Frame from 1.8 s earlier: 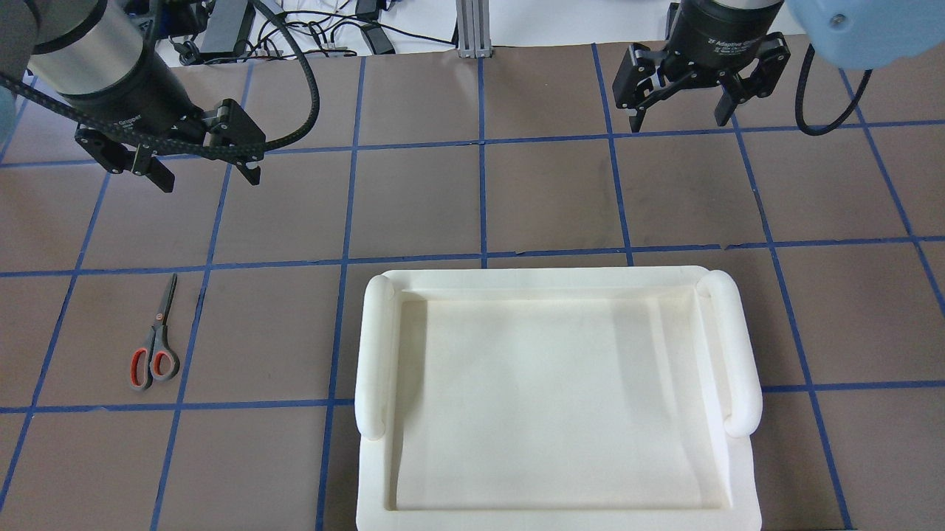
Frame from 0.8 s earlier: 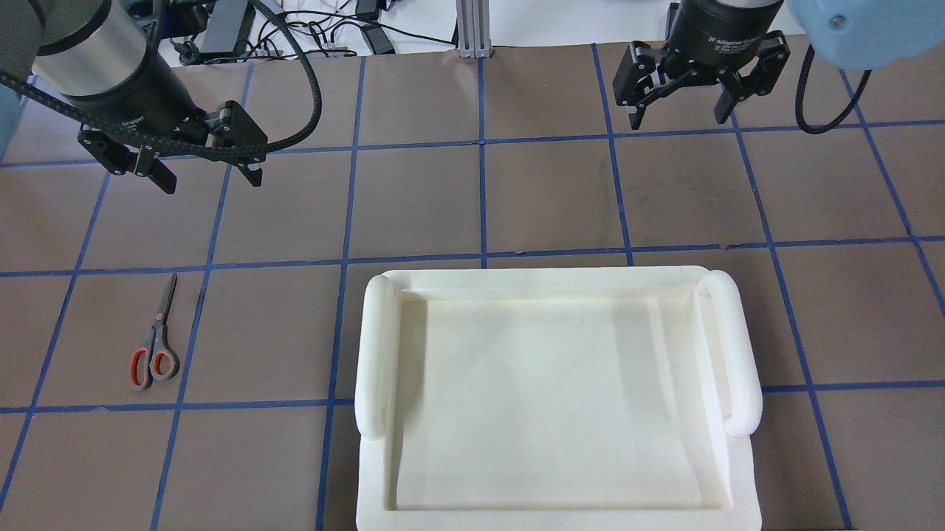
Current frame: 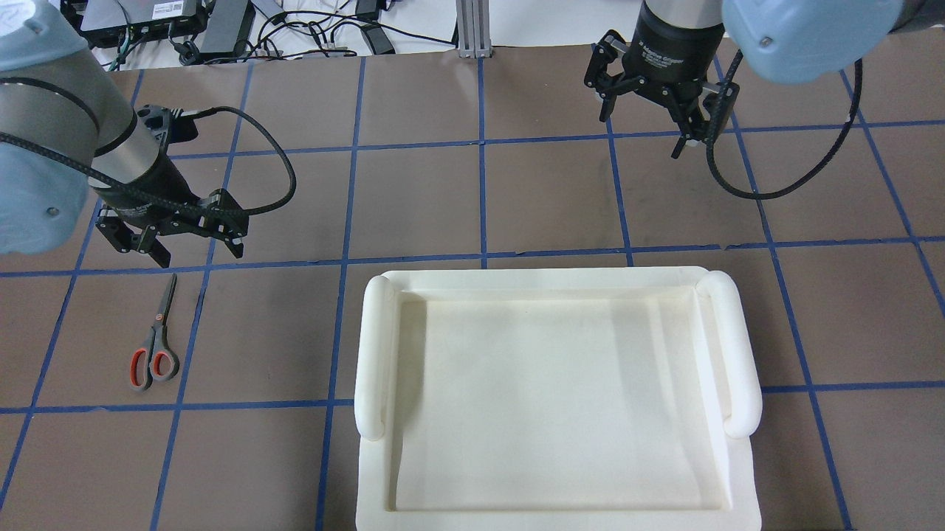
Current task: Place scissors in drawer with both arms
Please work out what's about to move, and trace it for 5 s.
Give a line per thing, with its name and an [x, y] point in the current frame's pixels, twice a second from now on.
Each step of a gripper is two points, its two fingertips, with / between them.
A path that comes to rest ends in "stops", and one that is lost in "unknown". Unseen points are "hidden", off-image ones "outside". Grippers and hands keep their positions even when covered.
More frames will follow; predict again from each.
robot's left gripper: [172, 259]/[240, 250] [153, 283]/[213, 277] [140, 293]/[193, 289] [127, 302]/[176, 299] [141, 320]/[185, 317] [135, 338]/[178, 336] [132, 342]/[173, 339] [135, 338]/[174, 335] [141, 335]/[178, 332] [147, 331]/[182, 329] [155, 332]/[173, 331]
robot's right gripper: [609, 118]/[674, 151] [549, 150]/[591, 194] [525, 191]/[550, 236] [522, 210]/[538, 254] [516, 221]/[529, 263] [518, 230]/[530, 271] [519, 233]/[529, 274] [520, 232]/[528, 274] [520, 233]/[529, 274] [517, 241]/[523, 282] [518, 248]/[525, 288]

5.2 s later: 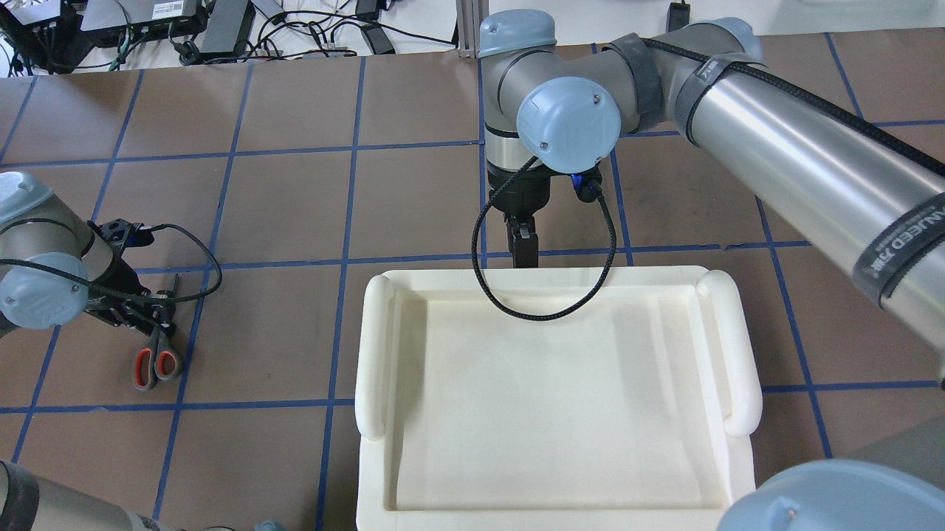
red and grey scissors: [158, 339] [144, 322] [130, 294] [77, 252] [166, 237] [225, 232] [241, 232] stops
wooden drawer with white handle: hidden hidden hidden hidden [529, 327] [528, 320] hidden hidden [526, 287] [527, 278] [525, 271]
cabinet with white tray top: [557, 398] [557, 398] [557, 398] [557, 398] [557, 398] [556, 393] [554, 377] [555, 386] [556, 393] stops
robot's left gripper: [154, 332]/[172, 331] [140, 312]/[156, 312] [127, 282]/[145, 283] [79, 232]/[101, 234] [147, 209]/[172, 209] [217, 215]/[243, 214] [230, 215]/[255, 213] stops
robot's right gripper: [519, 250]/[526, 290] [521, 255]/[528, 295] [518, 255]/[526, 294] [518, 259]/[527, 298] [512, 247]/[524, 287] [508, 235]/[523, 275] [505, 223]/[522, 262] [503, 212]/[520, 251] [504, 200]/[522, 239] [502, 190]/[523, 229] [499, 183]/[520, 221]

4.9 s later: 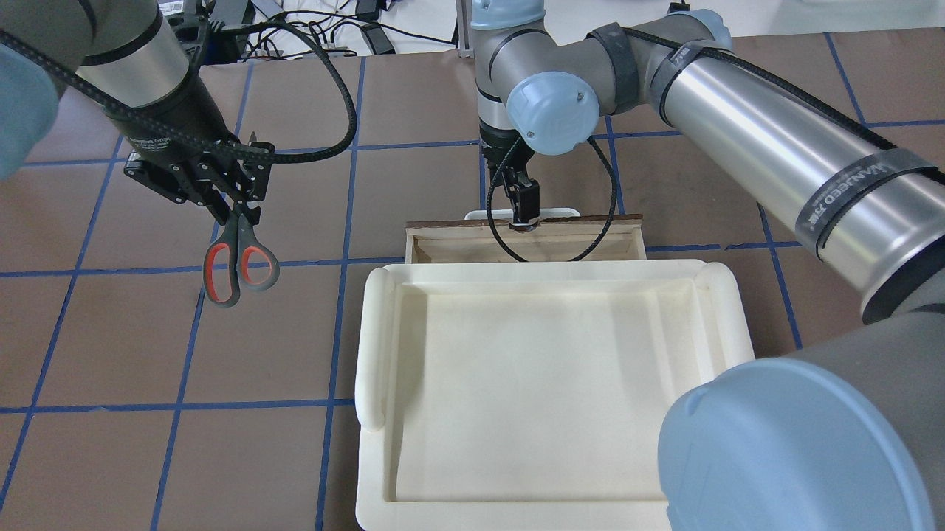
red and grey scissors: [241, 235] [241, 235] [241, 235] [241, 235] [241, 235] [235, 236] [232, 233] [288, 228] [352, 221] [419, 216] [482, 232]
wooden drawer with white handle: [526, 274] [524, 262] [527, 255] [528, 249] stops
robot's left gripper: [230, 219]/[255, 218] [230, 219]/[255, 218] [231, 219]/[256, 218] [231, 219]/[256, 218] [231, 220]/[256, 219] [233, 218]/[256, 222] [241, 215]/[255, 229] [257, 212]/[261, 230] [334, 206]/[335, 225] [430, 203]/[429, 222] [494, 224]/[493, 242]
robot's right gripper: [501, 186]/[522, 225] [498, 175]/[519, 212] [502, 167]/[524, 204] [502, 158]/[524, 195] [500, 157]/[524, 194] [500, 151]/[524, 189] [514, 131]/[551, 168] [559, 98]/[625, 116] [589, 88]/[664, 92] [596, 81]/[673, 84] [604, 89]/[680, 86]

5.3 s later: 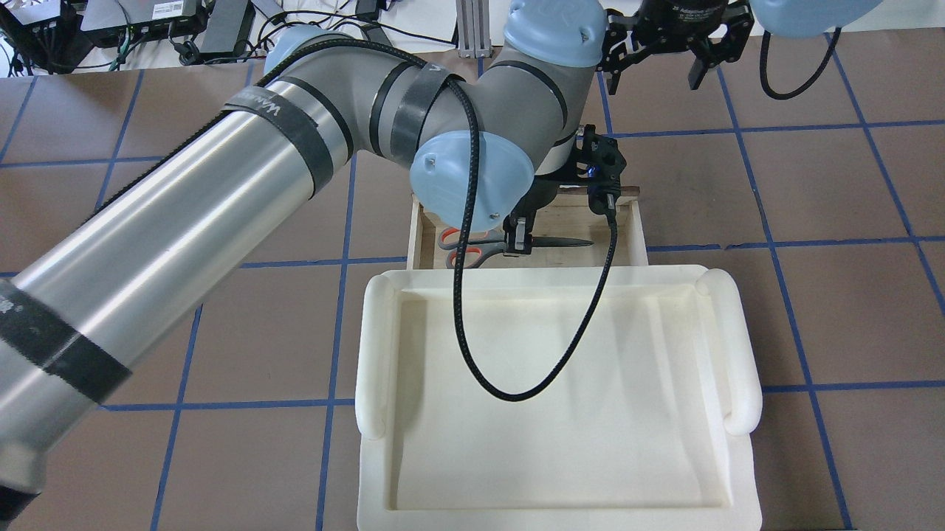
red and grey scissors: [506, 246] [514, 261] [519, 270] stops
robot's left gripper: [512, 235]/[511, 253] [520, 252]/[520, 269] [520, 259]/[520, 277] [519, 238]/[523, 290] [520, 219]/[525, 276] [475, 164]/[487, 227] [364, 108]/[405, 169] [259, 109]/[337, 138] [238, 150]/[321, 148] [237, 179]/[320, 171] [237, 185]/[320, 176]
robot's right gripper: [614, 88]/[689, 83] [627, 86]/[702, 79] [630, 87]/[705, 79] [632, 88]/[706, 80] [635, 96]/[708, 89] [633, 98]/[707, 91] [631, 97]/[706, 90] [633, 100]/[709, 94] [636, 115]/[713, 107] stops

